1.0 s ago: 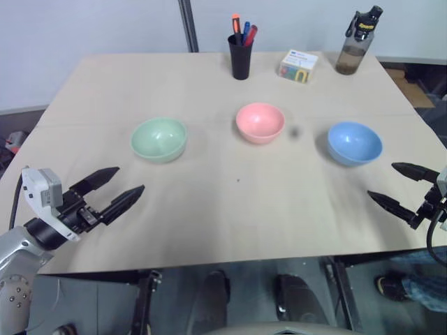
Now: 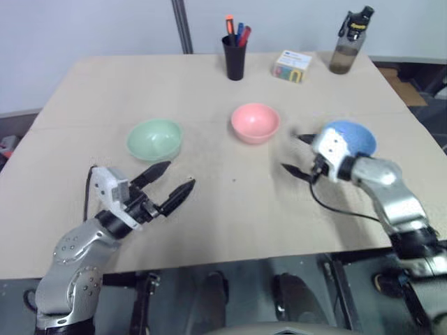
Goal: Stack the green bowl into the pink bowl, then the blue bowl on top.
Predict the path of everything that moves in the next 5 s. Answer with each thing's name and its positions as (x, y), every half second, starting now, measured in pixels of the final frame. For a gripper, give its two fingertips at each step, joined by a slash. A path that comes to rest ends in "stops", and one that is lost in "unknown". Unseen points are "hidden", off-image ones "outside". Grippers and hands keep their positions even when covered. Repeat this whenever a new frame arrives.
pink bowl: (255, 123) (255, 123) (244, 134) (246, 160) (246, 165) (246, 165) (249, 165) (250, 165) (244, 165) stops
green bowl: (153, 140) (153, 140) (153, 140) (153, 140) (153, 140) (155, 138) (213, 131) (247, 156) (244, 162) stops
blue bowl: (349, 141) (349, 141) (349, 141) (349, 141) (349, 141) (349, 141) (353, 143) (351, 142) (344, 140) (339, 137) (304, 130)
left gripper: (171, 161)/(196, 180) (164, 177)/(189, 199) (155, 174)/(184, 194) (131, 170)/(166, 177) (144, 147)/(169, 155) (160, 144)/(172, 152) (218, 152)/(224, 160) (247, 158)/(249, 172) (214, 154)/(226, 175) (194, 164)/(212, 194) (180, 169)/(201, 197)
right gripper: (295, 136)/(281, 164) (256, 137)/(249, 148) (241, 154)/(237, 161) (239, 156)/(237, 188) (251, 141)/(241, 177) (268, 140)/(254, 174) (311, 164)/(292, 194) (334, 170)/(311, 198) (339, 145)/(318, 165) (328, 144)/(317, 154) (298, 141)/(287, 151)

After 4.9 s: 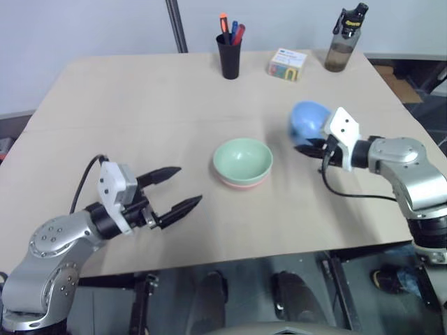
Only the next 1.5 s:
blue bowl: (314, 126) (265, 148) (245, 156) (245, 156)
left gripper: (182, 168)/(203, 195) (174, 173)/(196, 201) (174, 168)/(197, 195) (176, 163)/(201, 188)
right gripper: (306, 140)/(294, 147) (265, 145)/(257, 165) (274, 147)/(266, 172) (301, 148)/(290, 171)

